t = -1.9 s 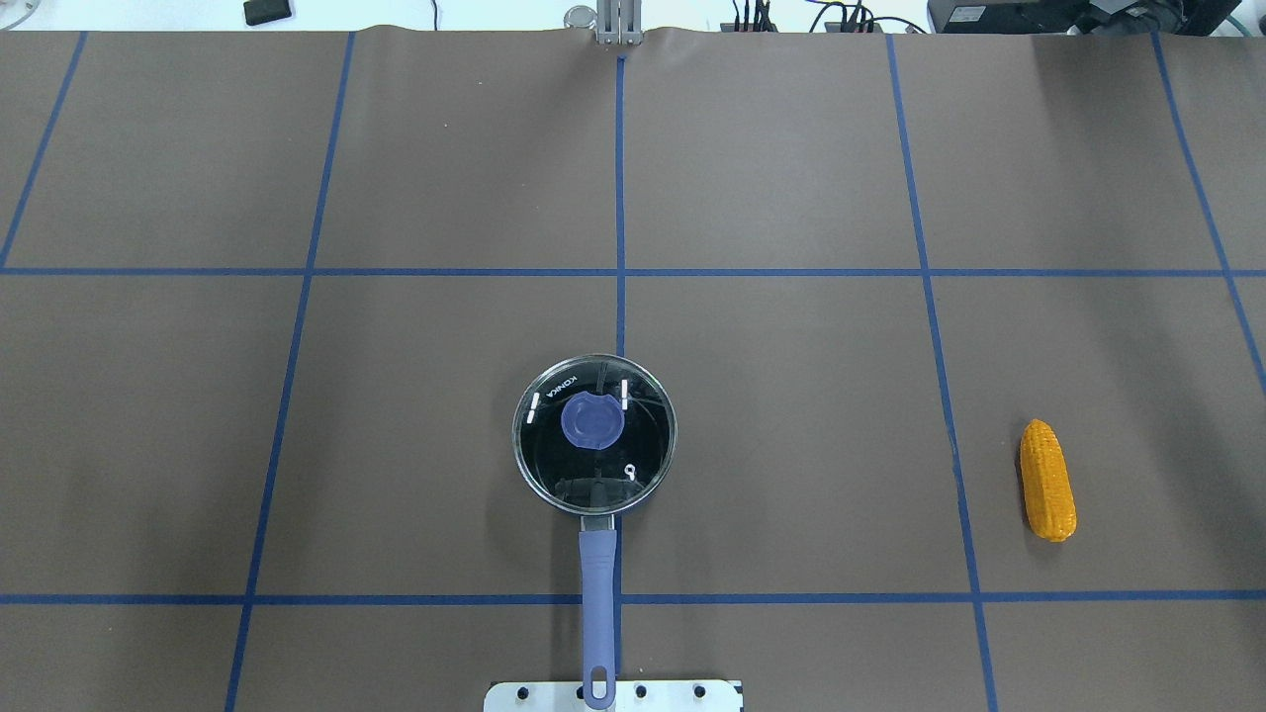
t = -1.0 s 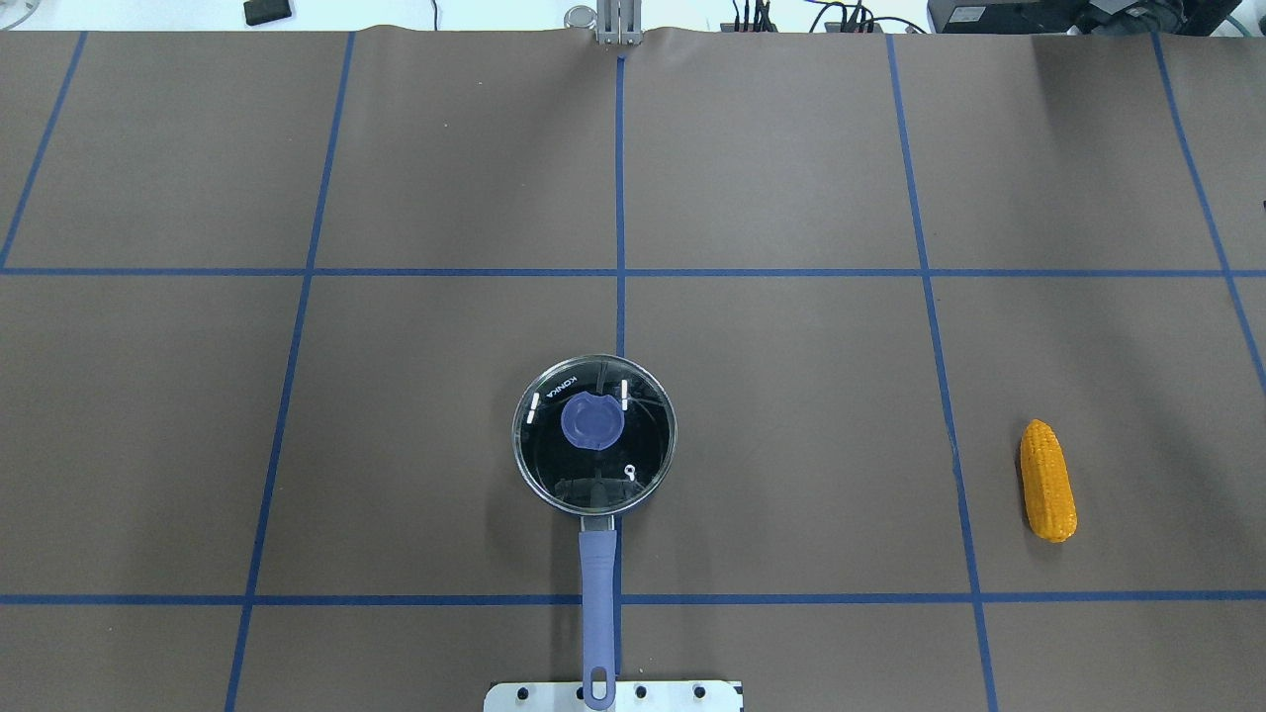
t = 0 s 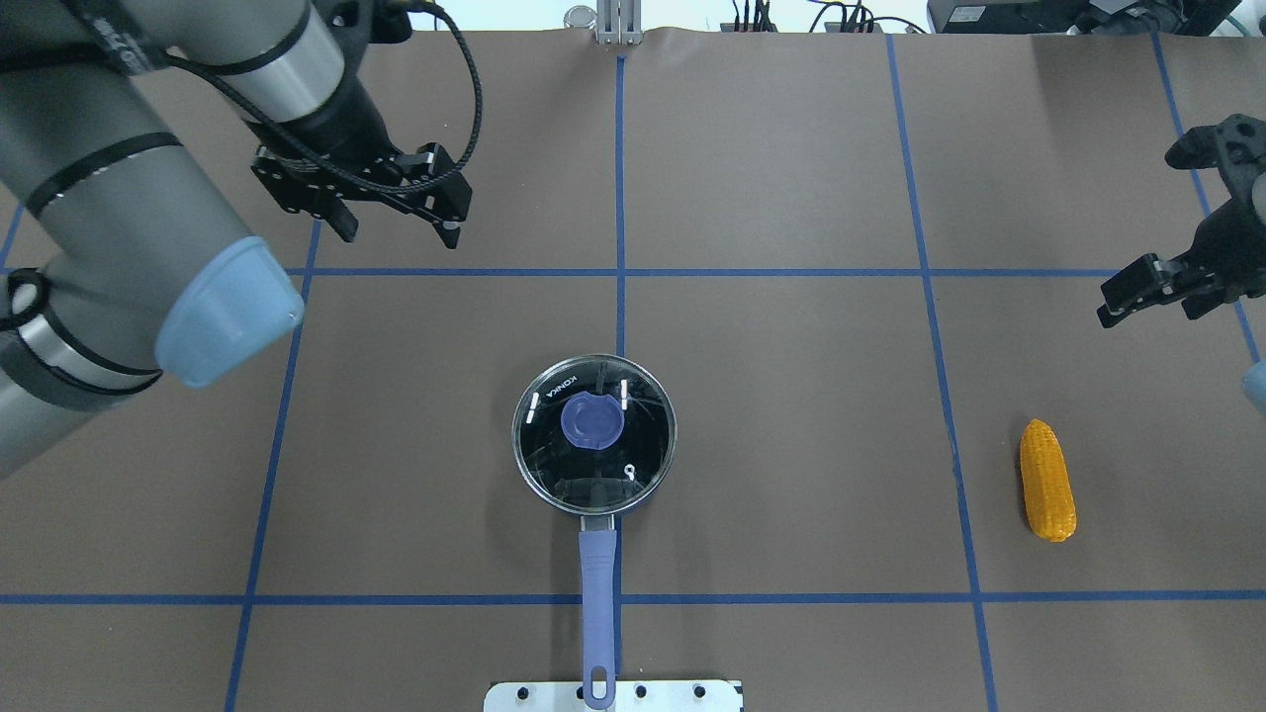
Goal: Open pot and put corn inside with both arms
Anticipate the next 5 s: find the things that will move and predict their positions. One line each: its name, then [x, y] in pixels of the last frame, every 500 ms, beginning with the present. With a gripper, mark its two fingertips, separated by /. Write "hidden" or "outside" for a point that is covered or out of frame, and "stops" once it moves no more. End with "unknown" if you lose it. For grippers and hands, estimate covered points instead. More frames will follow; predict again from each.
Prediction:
glass lid with blue knob: [594, 433] [594, 433] [594, 433] [594, 433] [594, 433] [594, 433] [594, 433] [596, 434] [597, 435] [592, 407] [538, 348]
robot's left gripper: [355, 232]/[448, 238] [470, 275]/[563, 285] [514, 324]/[603, 340] [532, 343]/[617, 360] [543, 362]/[624, 381] [548, 382]/[629, 400] [558, 403]/[635, 419] [565, 413]/[631, 426] [569, 415]/[627, 427] [563, 385]/[624, 397] [494, 319]/[555, 332]
robot's right gripper: [1106, 318]/[1186, 310] [1074, 395]/[1155, 383] [1071, 445]/[1148, 430] [1047, 469]/[1122, 453] [1043, 471]/[1117, 454] [1043, 471]/[1118, 455] [1044, 471]/[1118, 455] [1040, 469]/[1114, 453] [1035, 467]/[1108, 451] [1007, 462]/[1077, 444] [1008, 475]/[1078, 456]

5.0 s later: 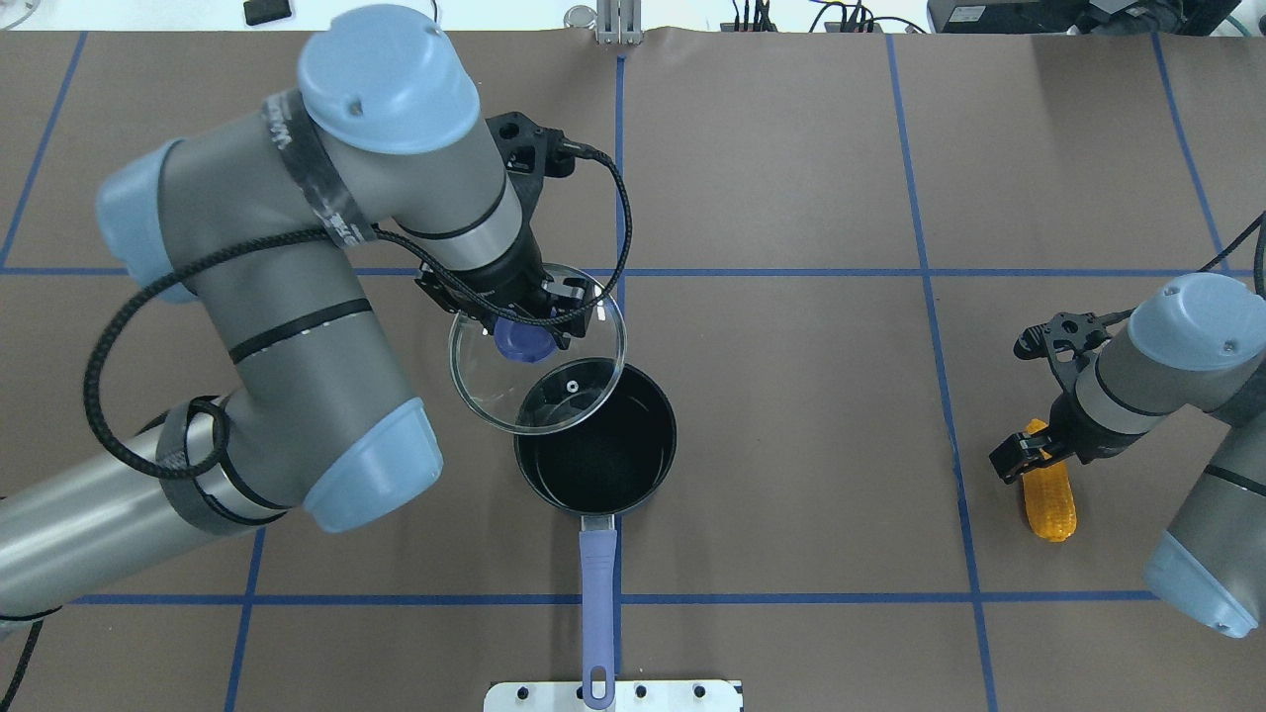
glass lid with blue knob: [538, 348] [490, 315] [469, 303] [459, 305] [428, 308] [345, 326] [254, 348] [202, 372] [178, 386] [215, 365] [214, 349]
yellow corn cob: [1046, 481] [1046, 481] [1049, 481] [1050, 474] [1033, 445] [917, 419] [783, 394] [696, 424] [629, 455] [618, 460] [613, 446]
robot's left gripper: [494, 319]/[555, 332] [442, 281]/[502, 294] [429, 278]/[488, 291] [423, 279]/[482, 293] [384, 282]/[439, 301] [307, 300]/[357, 323] [220, 324]/[265, 349] [131, 350]/[173, 378] [137, 365]/[175, 391] [188, 336]/[227, 358] [179, 325]/[219, 346]
robot's right gripper: [1008, 475]/[1078, 456] [1013, 495]/[1075, 477] [1041, 508]/[1076, 495] [1042, 506]/[1070, 495] [1013, 462]/[1041, 454] [905, 407]/[934, 400] [764, 417]/[797, 412] [658, 445]/[693, 440] [615, 485]/[649, 477] [601, 490]/[638, 481] [587, 488]/[639, 476]

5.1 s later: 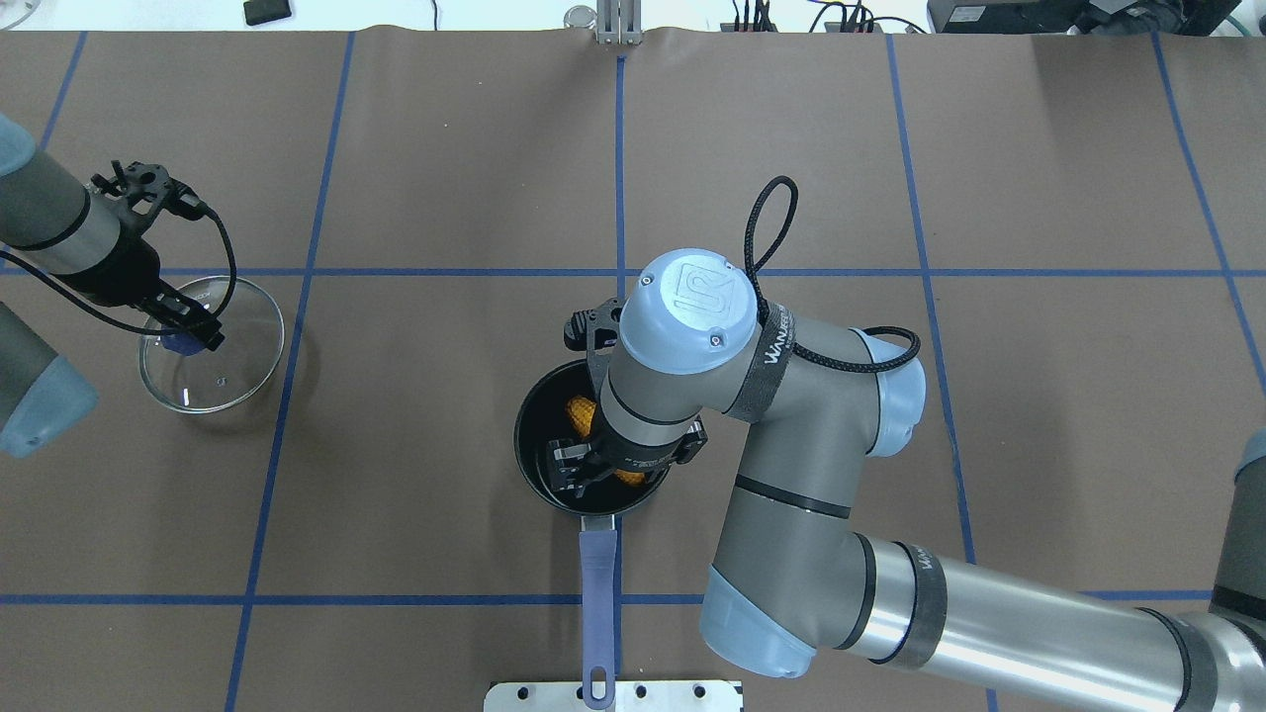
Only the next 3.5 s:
robot's left gripper: [177, 321]/[217, 342] [185, 305]/[227, 327] [164, 292]/[212, 319] [44, 250]/[100, 273] outside outside outside outside
robot's right gripper: [582, 485]/[645, 471] [590, 421]/[672, 408] [629, 344]/[712, 338] [753, 216]/[835, 215] [985, 89]/[1072, 79] [1216, 102]/outside outside outside

